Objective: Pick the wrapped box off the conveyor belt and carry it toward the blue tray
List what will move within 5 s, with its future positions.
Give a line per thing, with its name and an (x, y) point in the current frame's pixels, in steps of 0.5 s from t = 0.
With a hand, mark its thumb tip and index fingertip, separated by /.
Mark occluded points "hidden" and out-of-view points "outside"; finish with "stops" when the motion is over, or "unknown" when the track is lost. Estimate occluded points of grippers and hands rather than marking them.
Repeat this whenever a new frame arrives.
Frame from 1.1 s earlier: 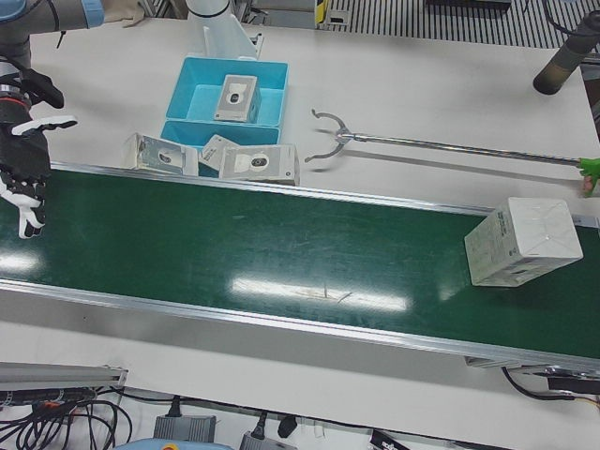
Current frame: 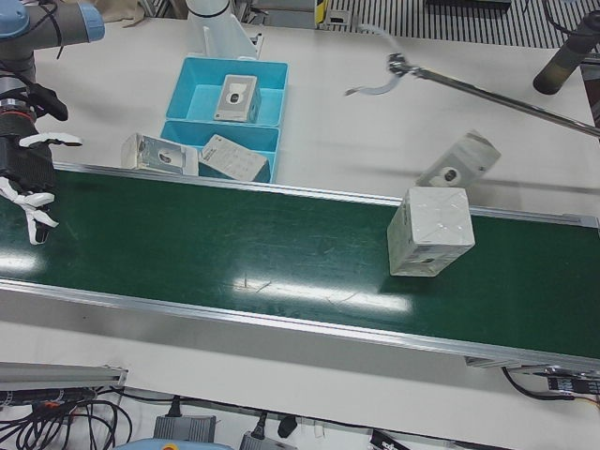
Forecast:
large wrapped white box: (429, 232) (390, 228) (349, 223) (306, 218) (266, 213) (230, 209) (191, 205) (153, 201) (117, 197) (91, 189) (75, 178)
reacher tool with green handle: (483, 94) (386, 143) (370, 151) (414, 130) (438, 103) (420, 76) (391, 72) (423, 60) (458, 52) (459, 65) (446, 93)
small wrapped white box: (458, 165) (501, 187) (518, 196) stops
small wrapped white box: (160, 157) (160, 157) (255, 156) (418, 156) (522, 156) stops
small wrapped grey box: (238, 99) (238, 99) (238, 99) (238, 99) (238, 99) (235, 99) (227, 96) (256, 59) (359, 86) (446, 144) (449, 148)
left robot hand: (82, 143)/(37, 243) (76, 135)/(22, 246) (77, 136)/(23, 251) (84, 144)/(36, 257) (89, 149)/(46, 261) (89, 150)/(47, 261) (88, 153)/(46, 261) (89, 155)/(46, 263) (90, 157)/(48, 263) (86, 153)/(60, 250) (76, 142)/(81, 225)
human hand on the right: outside (485, 180)/(476, 183) (507, 169)/(498, 172) (546, 149)/(535, 154) (570, 121)/(556, 125) (552, 87)/(537, 90) (501, 80)/(502, 85) (549, 93)/(548, 99) (596, 108)/(589, 117) (593, 136)/(585, 141) (584, 185)/(578, 178)

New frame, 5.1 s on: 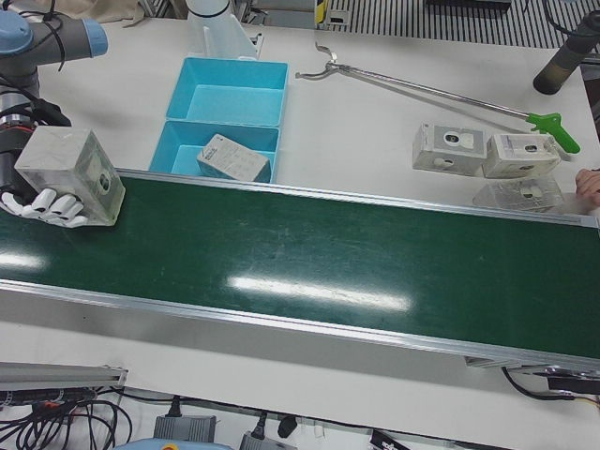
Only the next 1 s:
large wrapped white box: (72, 176) (110, 125) (141, 83)
left robot hand: (75, 141)/(84, 221) (103, 102)/(123, 168) (127, 69)/(156, 124)
human hand on the right: (583, 192)/(577, 184) (573, 196)/(566, 200) (565, 199)/(558, 213)

